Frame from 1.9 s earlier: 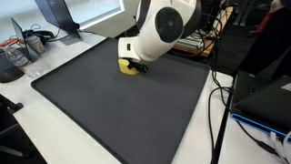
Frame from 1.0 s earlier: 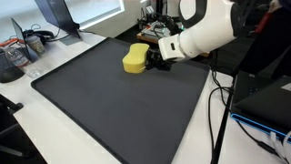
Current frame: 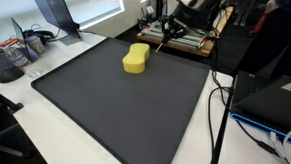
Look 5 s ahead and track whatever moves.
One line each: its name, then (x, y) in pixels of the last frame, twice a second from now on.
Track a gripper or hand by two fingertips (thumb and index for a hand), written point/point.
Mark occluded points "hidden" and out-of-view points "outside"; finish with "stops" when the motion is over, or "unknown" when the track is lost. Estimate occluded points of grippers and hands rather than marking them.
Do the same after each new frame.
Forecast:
thin wooden stick: (160, 47) (170, 41) (177, 34) (171, 14) (166, 3) hidden hidden (118, 9) (123, 23) (127, 38) (132, 47)
human hand: (268, 6)/(267, 11) (267, 7)/(266, 12) (266, 7)/(265, 12) (266, 7)/(265, 12) (266, 7)/(265, 13) (266, 7)/(265, 13) (264, 5)/(264, 9) (262, 2)/(264, 5) (264, 4)/(265, 8) (266, 6)/(265, 12) (266, 7)/(266, 13)
gripper: (162, 42)/(164, 43) (171, 41)/(174, 42) (178, 28)/(180, 28) (167, 6)/(170, 6) outside outside outside (116, 5)/(117, 6) (123, 25)/(124, 25) (128, 37)/(129, 38) (130, 40)/(132, 41)

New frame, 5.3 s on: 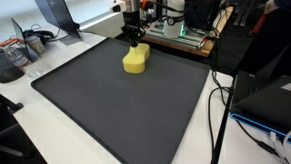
thin wooden stick: (135, 51) (134, 53) (134, 55) (134, 56) (134, 56) (134, 56) (135, 56) (136, 56) (140, 51) (144, 47) (146, 47)
gripper: (134, 45)/(135, 46) (132, 49)/(134, 50) (132, 51)/(133, 51) (132, 52)/(133, 52) (131, 53)/(133, 53) (132, 53)/(133, 53) (131, 54)/(133, 54) (134, 51)/(136, 52) (140, 46)/(142, 46) (142, 40)/(145, 41) (146, 41)/(148, 42)

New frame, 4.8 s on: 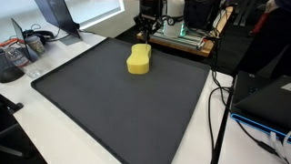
thin wooden stick: (146, 45) (145, 50) (144, 55) (145, 57) (147, 54) (144, 51) (141, 55) (141, 59) (139, 51) (137, 40) (135, 29)
gripper: (145, 39)/(147, 40) (144, 44)/(145, 45) (145, 51)/(146, 52) (146, 53)/(148, 54) (150, 50)/(151, 51) (147, 47)/(148, 49) (144, 53)/(146, 54) (143, 56)/(144, 57) (144, 58)/(145, 59) (145, 47)/(147, 48) (138, 21)/(140, 23)

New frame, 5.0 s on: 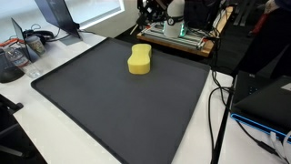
thin wooden stick: (135, 29) (121, 16) (108, 4) (106, 15) (105, 25) (105, 32) (110, 35) (114, 38) (117, 36) (120, 35) (121, 35)
gripper: (138, 21)/(140, 23) (132, 12)/(134, 14) outside (102, 8)/(104, 8) (102, 19)/(103, 19) (101, 27)/(102, 26) (108, 31)/(108, 30) (111, 33)/(112, 33) (114, 31)/(115, 31) (118, 30)/(119, 29) (120, 29)/(121, 29)

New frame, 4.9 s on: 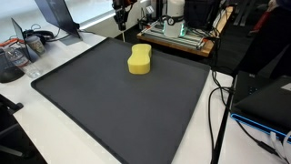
thin wooden stick: (123, 36) (124, 31) (129, 20) (134, 18) (140, 23) (146, 28) (150, 30) (158, 34) (168, 35) (171, 32) (172, 31)
gripper: (122, 31)/(123, 30) (121, 27)/(122, 27) (129, 14)/(130, 13) (129, 11)/(130, 10) (129, 16)/(130, 15) (143, 21)/(144, 22) (149, 23)/(150, 23) (160, 29)/(162, 29) (170, 30)/(172, 31) (173, 28)/(174, 28) (175, 27)/(176, 27)

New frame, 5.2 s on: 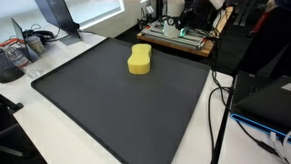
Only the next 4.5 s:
thin wooden stick: (173, 31) (178, 35) (184, 41) (186, 42) (183, 41) (176, 37) (170, 38) (163, 38) (155, 39) (139, 39)
gripper: (176, 27)/(177, 27) (179, 29)/(180, 29) (190, 36)/(190, 36) (194, 37)/(195, 37) (185, 34)/(186, 34) (179, 29)/(181, 29) (177, 28)/(180, 28) (167, 26)/(169, 26) (155, 32)/(158, 33) (134, 31)/(137, 32)

